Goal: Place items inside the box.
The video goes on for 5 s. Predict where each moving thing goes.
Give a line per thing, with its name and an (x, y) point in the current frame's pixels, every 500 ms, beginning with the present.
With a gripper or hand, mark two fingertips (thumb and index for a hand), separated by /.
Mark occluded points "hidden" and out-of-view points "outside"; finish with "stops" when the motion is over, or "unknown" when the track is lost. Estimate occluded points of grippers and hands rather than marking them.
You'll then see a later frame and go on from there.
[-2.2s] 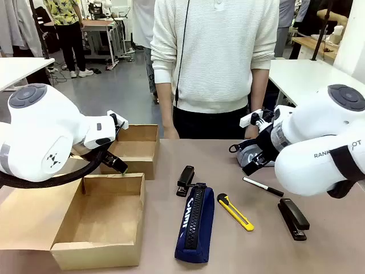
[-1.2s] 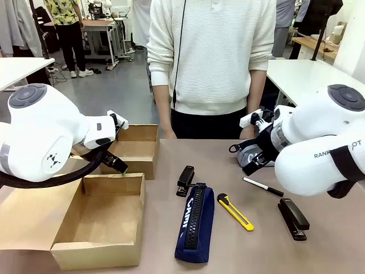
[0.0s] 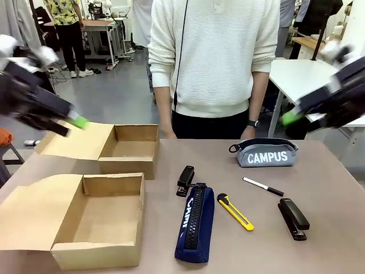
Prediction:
black stapler: (294, 219) (294, 219) (294, 219) (294, 219) (292, 216) (288, 212) (237, 146) (168, 123) (135, 139) (125, 149) (124, 149)
hand on the left: (175, 141)/(171, 148) (175, 141)/(171, 148) (174, 141)/(170, 148) (174, 141)/(170, 147) (173, 139)/(170, 145) (173, 136)/(170, 141) (204, 115)/(199, 130) (173, 119)/(162, 124) (142, 138)/(129, 140) (142, 131)/(128, 137) (166, 129)/(158, 135)
hand on the right: (241, 142)/(244, 148) (242, 142)/(245, 149) (247, 137)/(248, 146) (252, 132)/(251, 144) (264, 158)/(268, 171) (281, 205)/(295, 218) (237, 145)/(246, 156) (214, 111)/(212, 124) (235, 130)/(236, 139) (241, 141)/(244, 148) (235, 140)/(239, 147)
robot's left gripper: (79, 126)/(64, 133) outside outside outside stops
robot's right gripper: (311, 128)/(291, 116) outside outside outside outside outside outside (358, 153)/(353, 152) (356, 155)/(353, 159) (286, 132)/(293, 145) (273, 141)/(282, 155)

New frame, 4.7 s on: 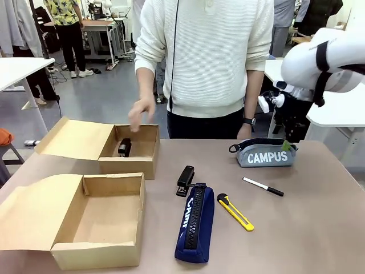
grey CAMPUS pencil case: (266, 153) (266, 153) (266, 151) (264, 147) (263, 146) (263, 146) (264, 153) (264, 154) (265, 154) (268, 150) (315, 136)
yellow utility knife: (235, 212) (235, 212) (235, 212) (235, 212) (235, 212) (235, 212) (235, 212) (235, 212) (236, 211) (232, 171) (168, 119)
hand on the left: (150, 122)/(135, 130) (176, 135)/(173, 139) (153, 135)/(149, 142) (153, 135)/(149, 142) (151, 135)/(148, 142) (179, 124)/(177, 134) (196, 123)/(196, 135) (221, 155)/(225, 170) (237, 193)/(246, 207) (238, 166)/(245, 179) (174, 116)/(175, 124)
robot's right gripper: (276, 135)/(284, 149) (272, 143)/(281, 157) (270, 142)/(277, 156) (266, 136)/(271, 151) (264, 137)/(268, 152) (266, 131)/(270, 146) (267, 133)/(271, 149) (265, 147)/(266, 150) (268, 150)/(268, 150) (271, 147)/(271, 148) (319, 131)/(318, 132)

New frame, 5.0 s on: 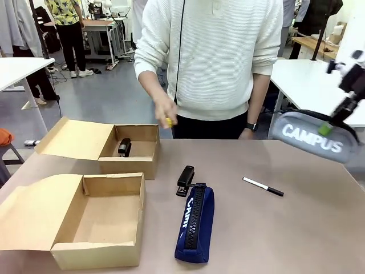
grey CAMPUS pencil case: (315, 136) (327, 153) (277, 140) (196, 169) (196, 172) (140, 173) (119, 199) (107, 201) (106, 213) (109, 215) (110, 215)
yellow utility knife: (168, 119) (136, 146) (135, 154) (135, 154) (135, 154) hidden hidden hidden hidden hidden hidden
hand on the left: (174, 116)/(175, 124) (142, 139)/(138, 150) (143, 143)/(136, 155) (161, 126)/(154, 135) (181, 133)/(177, 138) outside outside outside outside outside outside
hand on the right: (238, 142)/(242, 148) (237, 142)/(241, 148) outside outside (236, 142)/(240, 148) (233, 140)/(236, 147) (235, 142)/(238, 149) (236, 142)/(239, 149) outside (248, 158)/(256, 163) (269, 191)/(279, 190)
robot's right gripper: (319, 131)/(318, 132) (335, 148)/(334, 149) (278, 136)/(277, 136) (204, 164)/(202, 164) (199, 169)/(196, 169) (146, 167)/(143, 167) (124, 189)/(120, 189) (112, 190)/(108, 191) (111, 203)/(107, 203) (113, 212)/(109, 213) (125, 208)/(102, 215)

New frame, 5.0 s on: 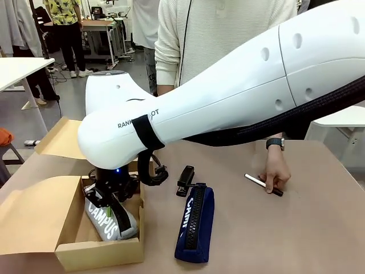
white marker with black cap: (264, 185) (244, 152) hidden hidden hidden hidden (116, 151) stops
hand on the left: outside outside outside outside outside (124, 144)/(116, 149) (131, 138)/(122, 143) (136, 136)/(127, 142) (139, 136)/(132, 142) (142, 135)/(136, 142) (146, 135)/(141, 142)
hand on the right: (269, 191)/(279, 190) (250, 156)/(257, 159) outside outside (229, 130)/(233, 135) (246, 139)/(249, 145) outside outside outside outside outside
robot's right gripper: (125, 208)/(102, 215) (126, 208)/(99, 216) (129, 205)/(96, 215) (126, 209)/(91, 219) (147, 214)/(108, 227) (158, 210)/(119, 221) (235, 176)/(208, 153) (251, 177)/(229, 149) (251, 177)/(229, 149) (259, 178)/(241, 147) (286, 169)/(271, 136)

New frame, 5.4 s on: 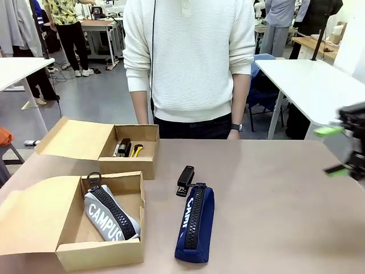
navy blue pencil case: (195, 224) (195, 224) (195, 224) (195, 224) (195, 224) (178, 159) (144, 124) (140, 135) (141, 143) (143, 146) (143, 147)
hand on the left: (148, 135)/(145, 142) (159, 123)/(157, 131) (175, 122)/(173, 131) (210, 171)/(202, 185) (211, 196)/(201, 220) (181, 135)/(175, 145) (143, 109)/(137, 113) (140, 119)/(135, 128) (143, 131)/(139, 141) (147, 142)/(141, 145) (143, 142)/(139, 145)
hand on the right: (228, 142)/(231, 149) (230, 142)/(234, 149) (234, 142)/(238, 148) (245, 138)/(248, 145) (246, 137)/(250, 144) (245, 139)/(248, 146) (242, 141)/(245, 148) (240, 142)/(244, 148) outside (236, 140)/(240, 147) (235, 141)/(239, 148)
robot's right gripper: (330, 174)/(322, 137) outside (362, 188)/(361, 148) (343, 193)/(335, 158) (290, 190)/(273, 163) outside (357, 162)/(353, 124) (236, 186)/(218, 163) (234, 192)/(217, 167) (194, 186)/(170, 169) (190, 193)/(165, 182)

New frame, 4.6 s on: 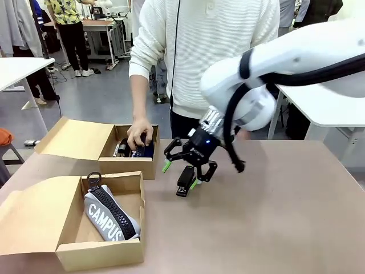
black stapler: (185, 181) (185, 181) (185, 181) (186, 182) (187, 182) (189, 179) (191, 182) (193, 189) (206, 189) (235, 181) (255, 176)
cardboard box with hinged lid: (105, 148) (105, 148) (105, 148) (105, 148) (105, 148) (105, 148) (105, 148) (105, 148) (109, 147) (119, 144) (128, 143)
hand on the left: (148, 144)/(141, 146) (141, 141)/(138, 144) (138, 127)/(134, 133) (154, 129)/(149, 135) (159, 134)/(154, 141) (154, 135)/(151, 142) (148, 131)/(143, 138) (138, 126)/(130, 131) (131, 114)/(121, 121) (128, 92)/(119, 107) (139, 94)/(124, 103)
hand on the right: (236, 140)/(240, 147) (235, 142)/(238, 148) (235, 142)/(238, 148) outside outside outside outside outside (134, 114)/(126, 124) (124, 108)/(107, 126) (125, 116)/(104, 132)
robot's right gripper: (189, 188)/(165, 172) (193, 193)/(167, 183) (197, 188)/(172, 179) (187, 186)/(180, 183) (190, 187)/(181, 183) (192, 187)/(183, 183) (207, 189)/(196, 182) (220, 205)/(208, 199) (189, 197)/(177, 193) (240, 186)/(231, 177) (255, 185)/(247, 175)

